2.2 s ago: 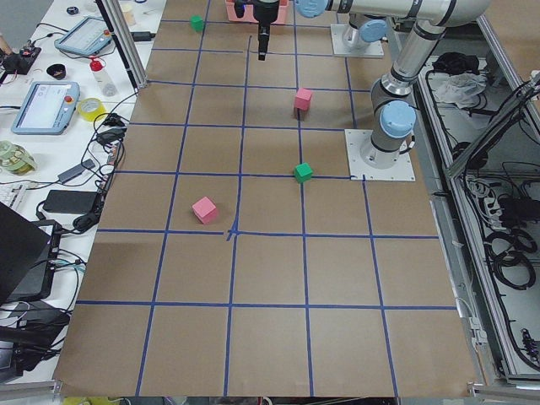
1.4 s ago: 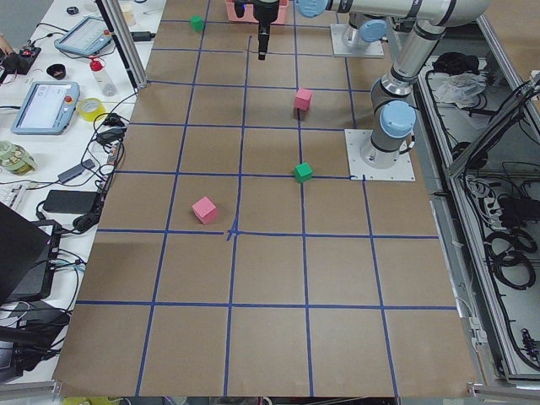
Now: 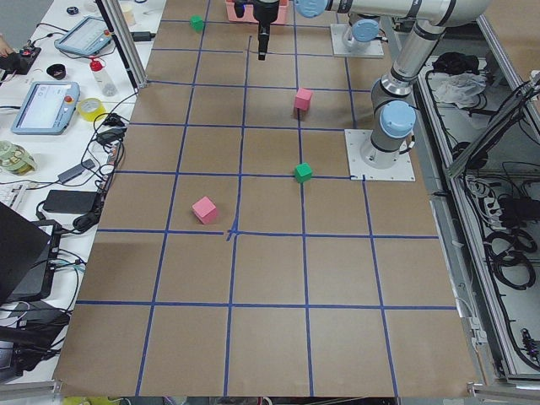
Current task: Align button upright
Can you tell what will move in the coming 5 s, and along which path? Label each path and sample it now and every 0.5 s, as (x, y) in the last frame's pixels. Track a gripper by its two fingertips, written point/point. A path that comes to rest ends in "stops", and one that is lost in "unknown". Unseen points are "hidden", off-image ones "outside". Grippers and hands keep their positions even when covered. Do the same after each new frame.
robot's right gripper: outside outside outside outside (260, 6)/outside (260, 9)/outside (260, 10)/(261, 1) (257, 5)/(258, 1) outside outside (242, 13)/(243, 7)

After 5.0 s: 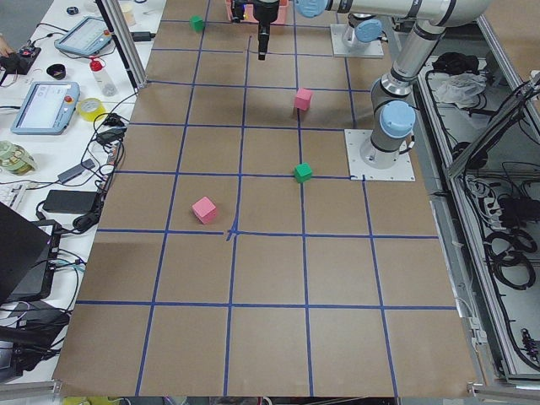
yellow-capped push button: (238, 19) (237, 40) (235, 61) (234, 82) (232, 86) stops
robot's left gripper: (262, 61)/(262, 44) (262, 61)/(262, 44) (262, 61)/(262, 44) (262, 61)/(262, 44) (262, 61)/(262, 44) (261, 61)/(262, 44) (261, 60)/(261, 44) (258, 64)/(258, 48) (250, 69)/(251, 53) (248, 77)/(249, 61) (247, 83)/(248, 68)
robot's right gripper: (242, 17)/(243, 11) (242, 51)/(242, 46) (241, 74)/(242, 69) (238, 85)/(239, 81) (236, 89)/(238, 84) (235, 90)/(236, 85) (232, 87)/(235, 76) (234, 58)/(236, 46) (246, 15)/(246, 4) outside outside

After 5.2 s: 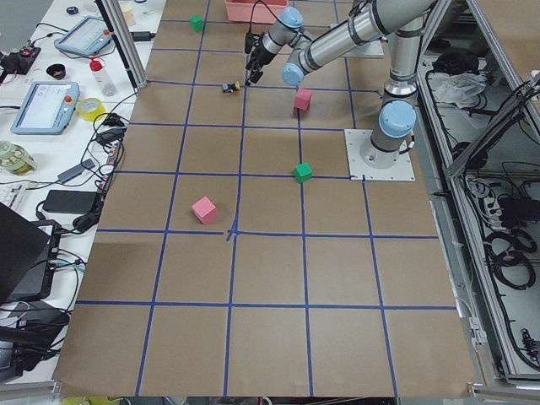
yellow-capped push button: (231, 88) (231, 88) (231, 88) (231, 88) (231, 87) (231, 85) (232, 81) (235, 78) (241, 77) (247, 77) (249, 77)
robot's left gripper: (247, 85)/(247, 71) (244, 89)/(243, 76) (239, 93)/(237, 82) (236, 95)/(235, 84) (235, 93)/(235, 85) (234, 86)/(234, 80) (232, 80)/(231, 75) (242, 78)/(241, 72) (253, 69)/(249, 63) (254, 76)/(249, 70) (254, 77)/(249, 72)

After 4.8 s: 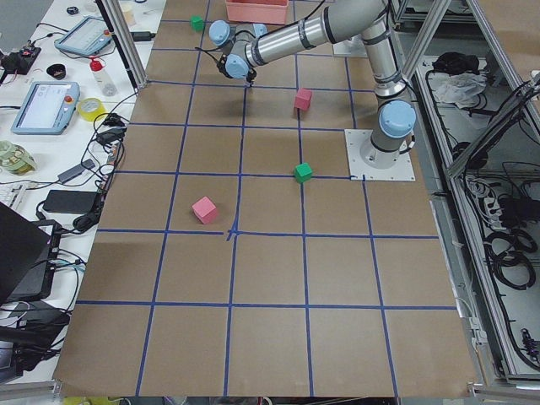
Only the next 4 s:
robot's left gripper: (254, 78)/(249, 72) (254, 78)/(249, 72) (254, 79)/(249, 73) (253, 77)/(243, 64) (256, 71)/(249, 55) (266, 61)/(266, 44) (258, 57)/(263, 43) (249, 63)/(254, 48) (249, 63)/(253, 47)

